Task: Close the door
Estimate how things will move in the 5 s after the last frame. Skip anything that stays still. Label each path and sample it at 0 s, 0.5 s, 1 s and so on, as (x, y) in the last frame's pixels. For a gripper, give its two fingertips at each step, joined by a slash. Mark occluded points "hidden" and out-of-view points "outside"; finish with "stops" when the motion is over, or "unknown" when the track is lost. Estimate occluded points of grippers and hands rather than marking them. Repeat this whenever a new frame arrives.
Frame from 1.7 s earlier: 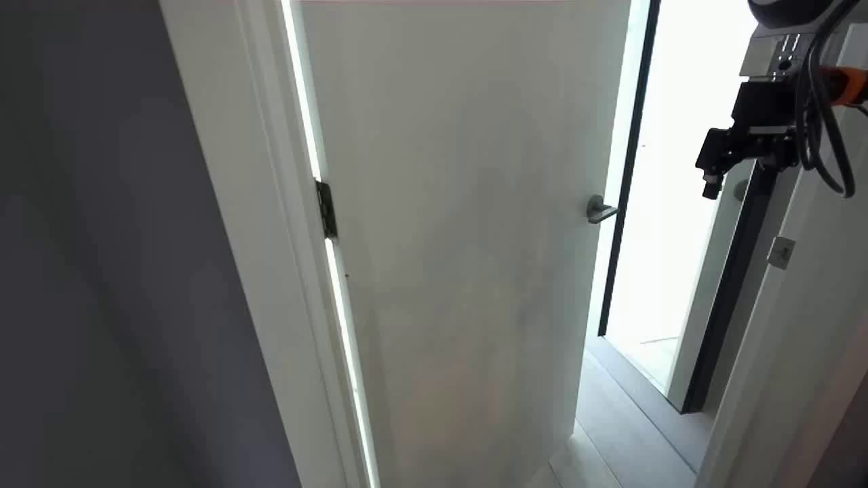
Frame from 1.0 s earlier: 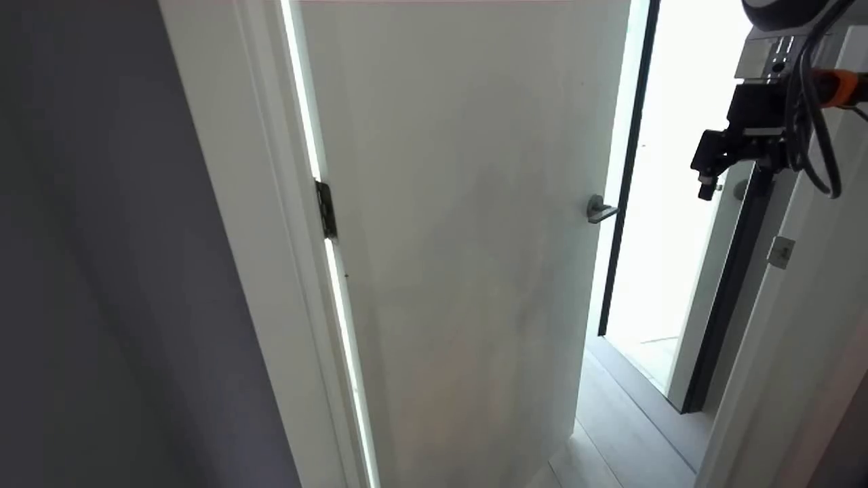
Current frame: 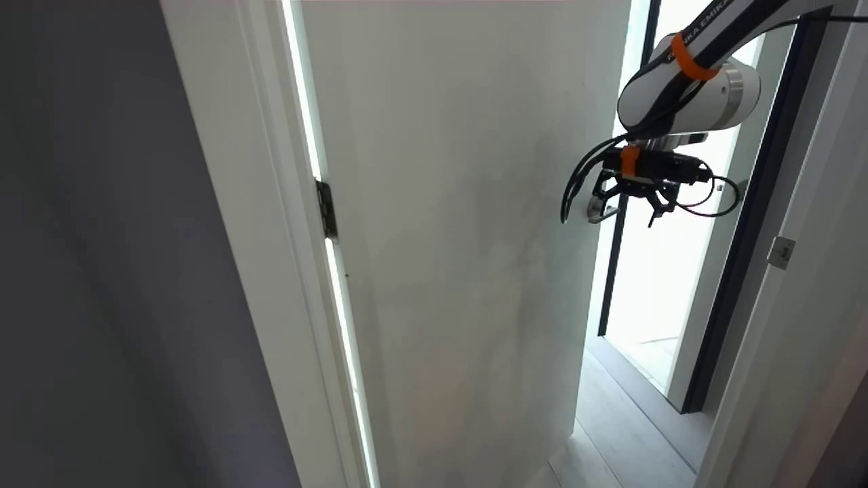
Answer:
white door with lever handle: (469, 233) (469, 233) (469, 233) (469, 233) (469, 233) (469, 233) (472, 234) (475, 234) (484, 235) (497, 237) (509, 239)
gripper: (647, 225)/(604, 214) (644, 224)/(602, 212) (636, 224)/(600, 207) (622, 228)/(590, 208) (619, 233)/(589, 212) (616, 237)/(588, 216) (617, 242)/(589, 220) (628, 241)/(598, 220) (649, 243)/(615, 225) (677, 255)/(639, 236) (696, 268)/(656, 247)

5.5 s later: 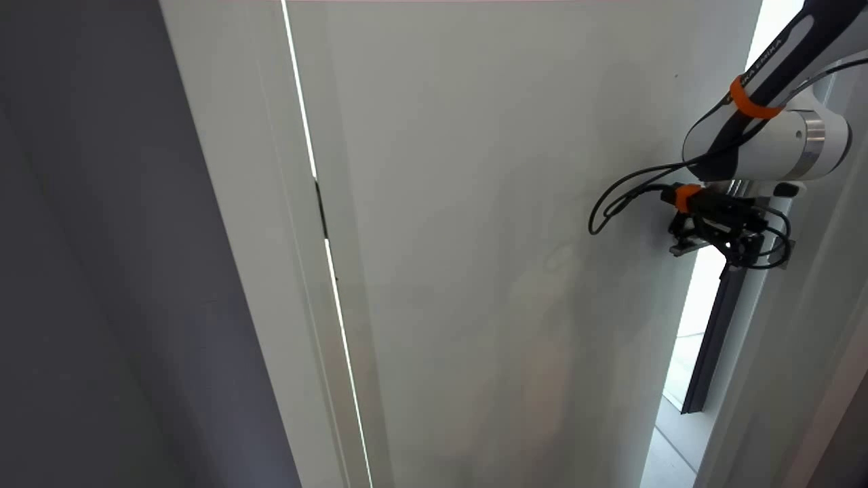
white door with lever handle: (521, 241) (530, 243) (538, 244) (547, 246) stops
gripper: (721, 277)/(679, 256) (736, 290)/(693, 266) (752, 302)/(708, 273) (767, 315)/(720, 283) (778, 319)/(728, 287) (778, 320)/(728, 288) (772, 317)/(721, 284) (754, 317)/(704, 283) (744, 311)/(694, 278) (742, 298)/(691, 265) (764, 280)/(706, 251)

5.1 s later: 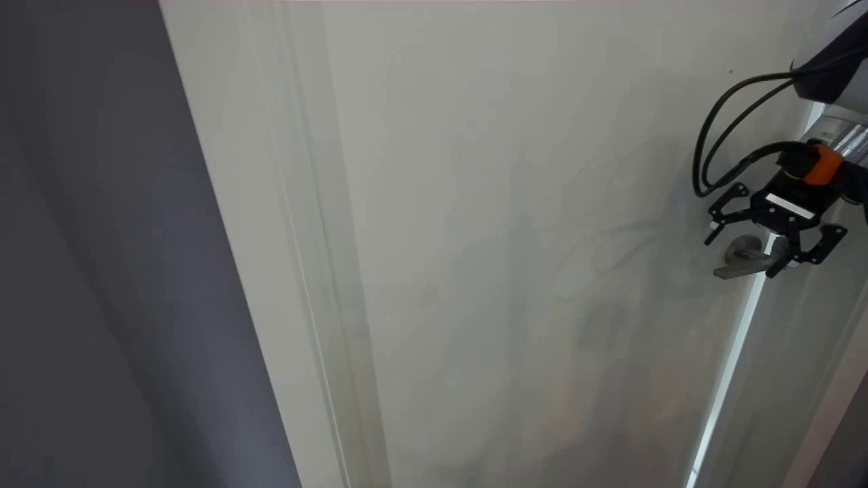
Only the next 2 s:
gripper: (767, 276)/(709, 247) (806, 238)/(744, 214) (837, 202)/(773, 184) (852, 178)/(787, 161) (859, 172)/(787, 159)

